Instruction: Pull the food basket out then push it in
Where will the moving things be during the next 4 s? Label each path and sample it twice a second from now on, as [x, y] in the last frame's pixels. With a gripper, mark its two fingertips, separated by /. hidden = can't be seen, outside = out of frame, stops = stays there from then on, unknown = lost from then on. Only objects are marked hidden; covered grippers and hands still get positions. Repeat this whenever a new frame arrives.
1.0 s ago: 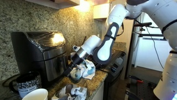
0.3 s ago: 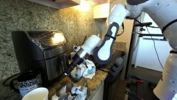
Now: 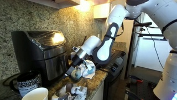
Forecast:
gripper: [66, 72]/[64, 77] [69, 77]/[66, 82] [69, 78]/[67, 83] [71, 72]/[69, 77] [75, 67]/[73, 71] [78, 62]/[76, 66] [79, 52]/[76, 56] stops

